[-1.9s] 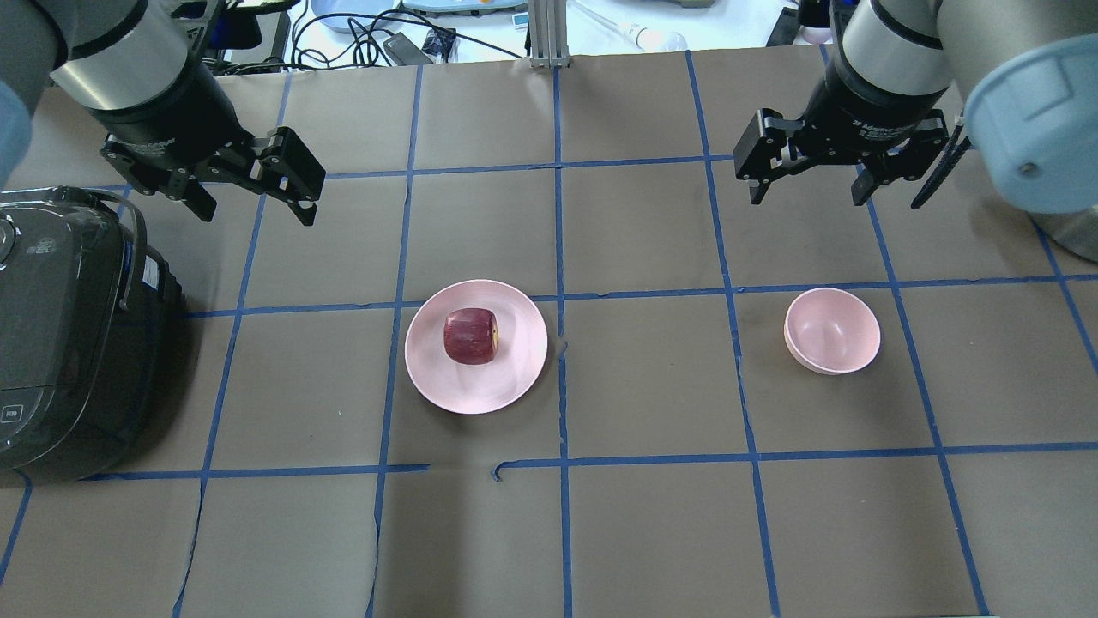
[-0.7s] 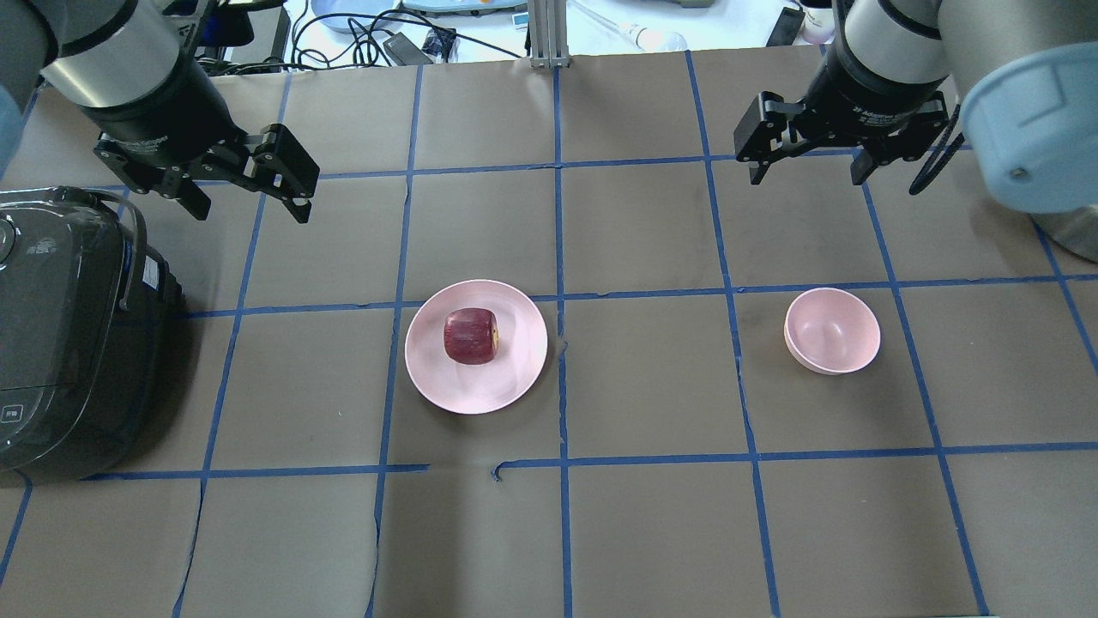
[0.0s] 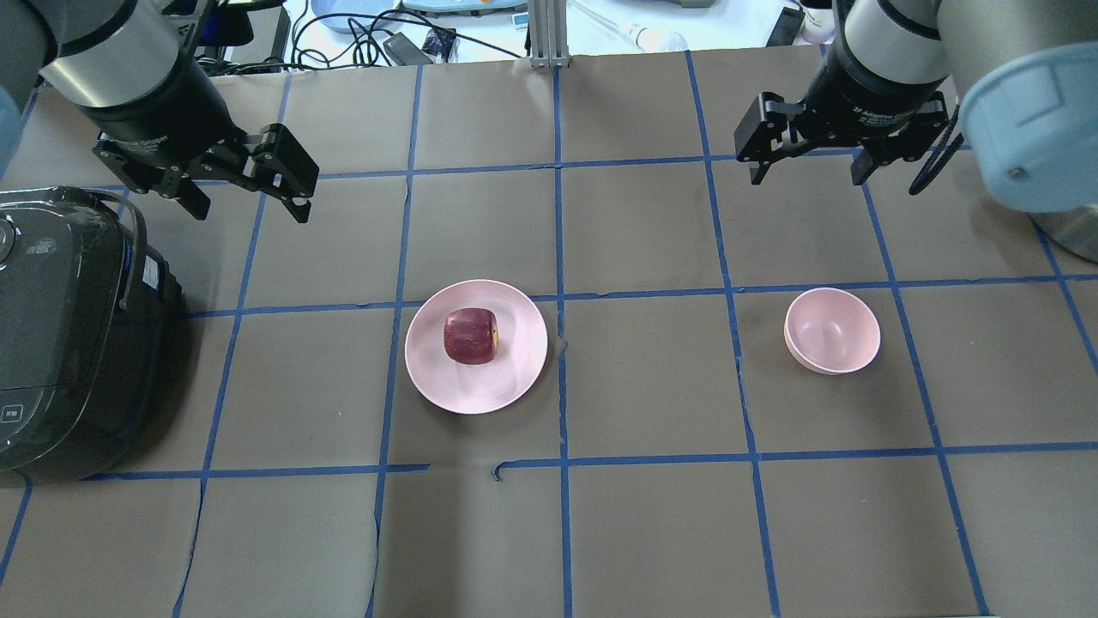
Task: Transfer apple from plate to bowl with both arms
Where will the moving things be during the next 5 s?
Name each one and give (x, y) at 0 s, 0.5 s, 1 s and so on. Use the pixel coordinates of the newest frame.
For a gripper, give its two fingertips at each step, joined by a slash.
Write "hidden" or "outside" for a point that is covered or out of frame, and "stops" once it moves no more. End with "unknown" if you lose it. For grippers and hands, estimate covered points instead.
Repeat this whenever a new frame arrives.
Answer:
small pink bowl: (832, 331) (832, 331) (832, 331) (832, 331) (832, 331) (832, 331) (832, 331) (832, 331) (828, 330) (812, 318) (732, 312)
robot's left gripper: (210, 212)/(303, 214) (210, 212)/(303, 214) (213, 213)/(306, 216) (214, 213)/(306, 216) (214, 212)/(307, 214) (213, 213)/(306, 215) (213, 211)/(306, 213) (212, 209)/(304, 211) (212, 198)/(305, 200) (347, 262)/(427, 260) (420, 332)/(490, 332)
robot's right gripper: (756, 175)/(848, 176) (756, 178)/(848, 179) (755, 180)/(847, 181) (760, 183)/(851, 185) (819, 179)/(906, 183) (883, 210)/(961, 208) (846, 291)/(913, 291) (826, 328)/(889, 329) (837, 339)/(868, 339) (845, 322)/(848, 322) (760, 319)/(763, 320)

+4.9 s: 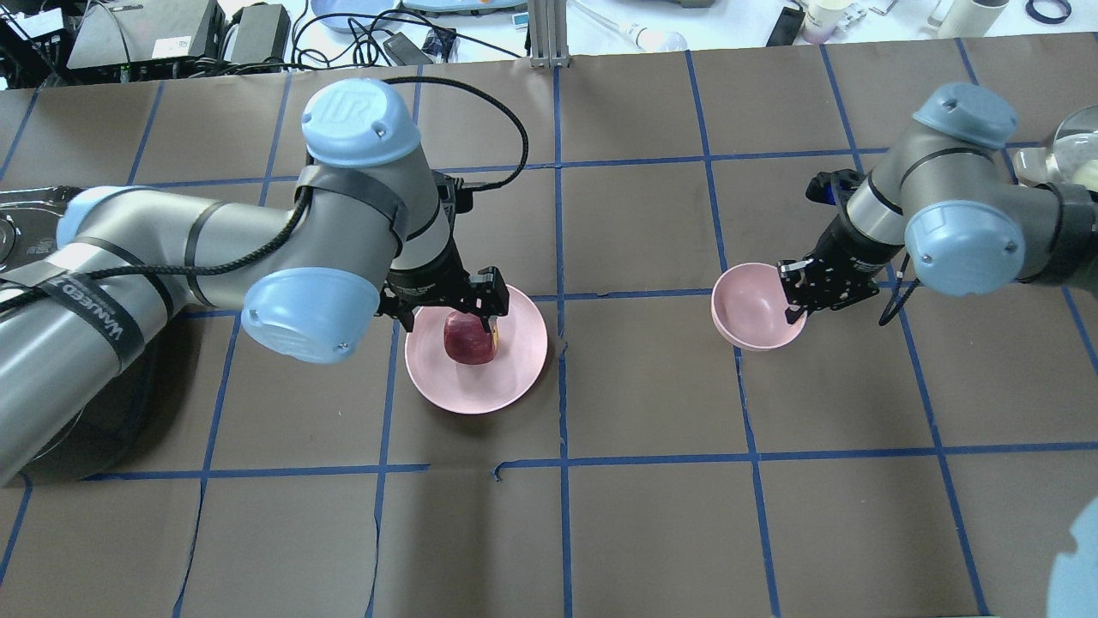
red apple: (472, 335) (472, 335) (472, 335) (472, 331) (488, 307) (574, 305) (628, 340) (630, 354) (629, 359) stops
small pink bowl: (758, 307) (654, 324) (634, 342) (628, 355) stops
robot's left gripper: (413, 323)/(484, 322) (433, 333)/(499, 333) (442, 329)/(504, 329) (452, 332)/(497, 332) (459, 298)/(506, 297) (546, 298)/(594, 280) (604, 345)/(650, 324) (604, 360)/(648, 340) (592, 340)/(655, 314) (534, 271)/(607, 255) (401, 207)/(489, 212)
robot's right gripper: (788, 316)/(791, 317) (685, 334)/(689, 334) (664, 360)/(667, 361) (654, 349)/(676, 352) (676, 268)/(740, 278) (752, 213)/(829, 216) (770, 196)/(852, 199) (767, 194)/(850, 197) (773, 188)/(858, 191) (788, 185)/(877, 186) (785, 185)/(875, 186)

